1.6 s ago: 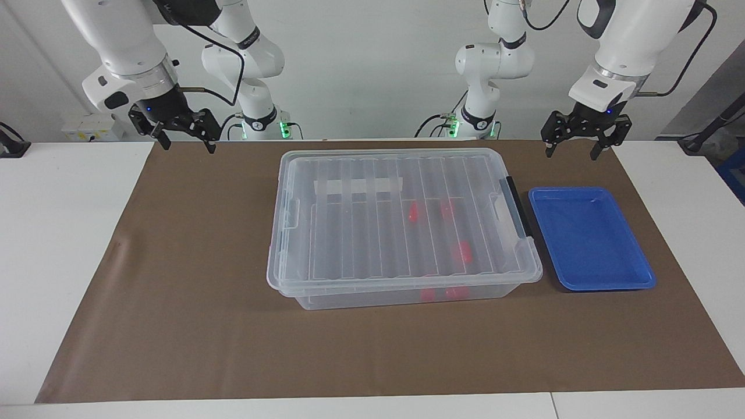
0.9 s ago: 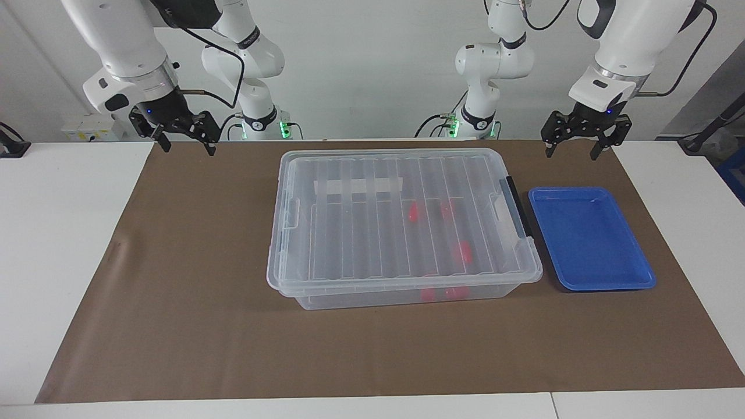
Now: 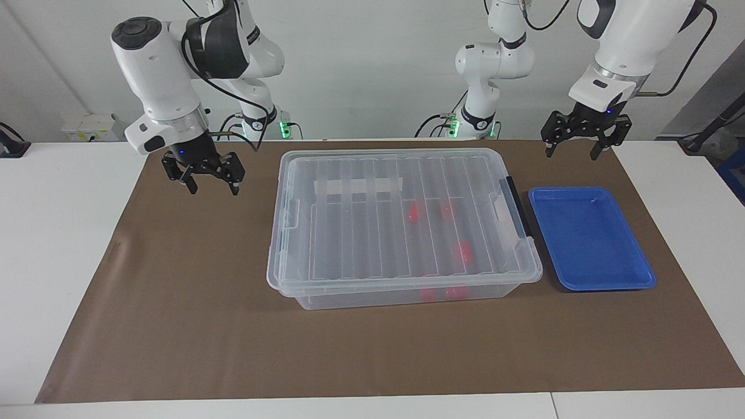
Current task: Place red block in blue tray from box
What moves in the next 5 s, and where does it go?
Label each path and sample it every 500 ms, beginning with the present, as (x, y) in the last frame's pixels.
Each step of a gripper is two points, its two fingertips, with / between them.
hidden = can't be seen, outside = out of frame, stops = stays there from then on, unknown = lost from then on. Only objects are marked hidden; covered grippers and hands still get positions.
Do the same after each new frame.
clear plastic lid: (398, 216) (398, 216) (398, 216) (395, 216) (390, 216) (359, 217) (324, 219) (308, 219) (302, 220) stops
robot's left gripper: (552, 154)/(593, 156) (552, 154)/(593, 156) (552, 154)/(593, 156) (552, 154)/(593, 156) (552, 154)/(593, 156) (552, 154)/(593, 156) (538, 158)/(576, 154) (507, 172)/(542, 165) (484, 195)/(515, 186) (462, 226)/(490, 217) (457, 238)/(485, 229)
robot's right gripper: (196, 191)/(234, 192) (231, 206)/(267, 206) (247, 215)/(282, 214) (248, 215)/(283, 214) (239, 215)/(274, 215) (208, 215)/(243, 216) (176, 212)/(209, 215) (157, 211)/(192, 213) (152, 211)/(187, 212) (151, 202)/(188, 204) (180, 183)/(217, 186)

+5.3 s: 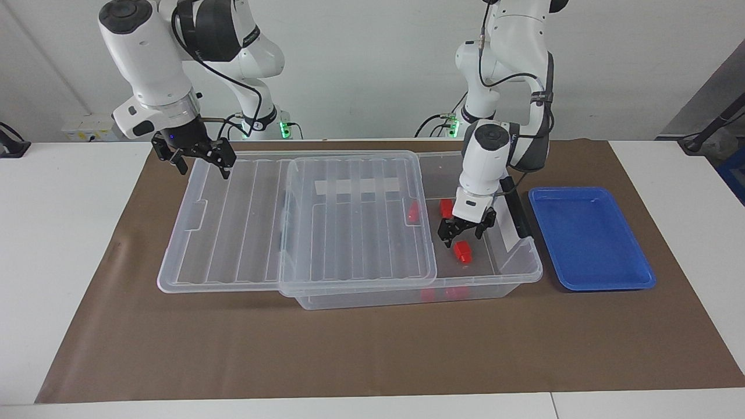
red block: (462, 251) (462, 251) (462, 251) (463, 253) (469, 250) (491, 233) (535, 208) (573, 211) (606, 217) (601, 225) (590, 239)
robot's left gripper: (449, 246)/(477, 238) (444, 249)/(472, 242) (451, 250)/(467, 246) (454, 251)/(465, 248) (461, 250)/(472, 247) (475, 228)/(488, 225) (527, 201)/(541, 199) (597, 191)/(612, 191) (598, 211)/(612, 211) (592, 221)/(605, 221) (583, 236)/(594, 236)
robot's right gripper: (186, 172)/(225, 176) (177, 162)/(218, 166) (176, 155)/(218, 160) stops

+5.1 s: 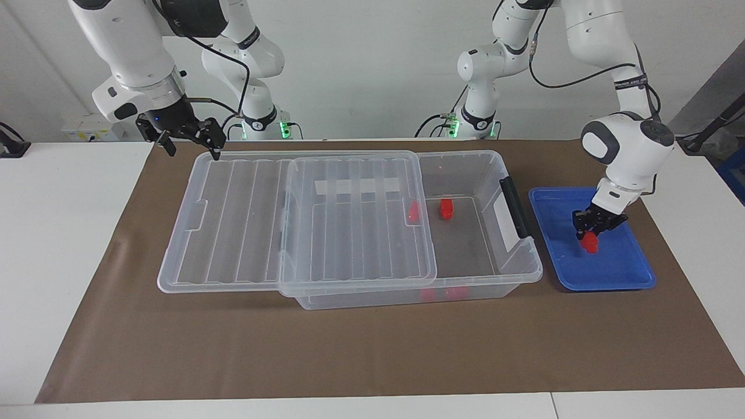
clear plastic lid: (302, 220) (302, 220) (302, 220) (302, 220) (302, 220) (302, 220) (302, 220) (302, 220) (307, 220) (334, 219) (358, 218)
robot's left gripper: (582, 238)/(593, 238) (579, 242)/(590, 242) (577, 245)/(589, 244) (566, 243)/(597, 243) (575, 234)/(608, 235) (571, 215)/(606, 215) (564, 189)/(601, 189) (561, 182)/(597, 184) (555, 144)/(593, 146) (560, 140)/(597, 142) (560, 140)/(598, 142)
robot's right gripper: (175, 153)/(216, 157) (175, 153)/(216, 157) (175, 153)/(216, 157) (175, 153)/(216, 157) (174, 163)/(207, 166) (171, 199)/(172, 199) (156, 224)/(156, 224) (165, 229)/(165, 229) (180, 225)/(181, 225) (210, 220)/(210, 220) (234, 218)/(235, 218)

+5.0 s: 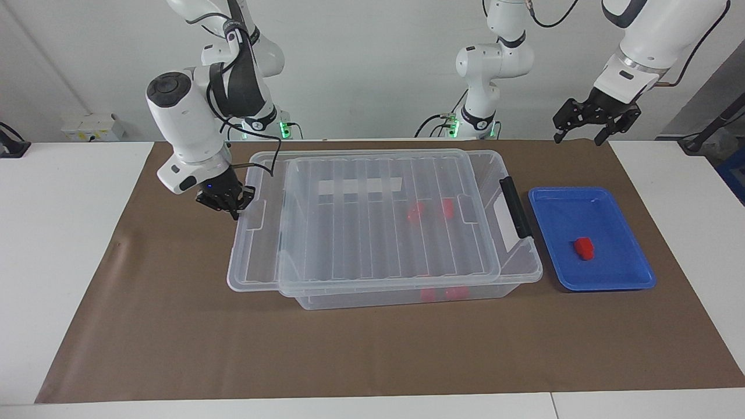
clear plastic lid: (361, 218) (383, 218) (396, 216) stops
robot's right gripper: (237, 217)/(238, 217) (260, 213)/(261, 213) (272, 210)/(273, 210) (274, 209)/(275, 209) (239, 207)/(254, 206) (186, 185)/(224, 186) (176, 156)/(217, 160) (174, 145)/(216, 150) stops

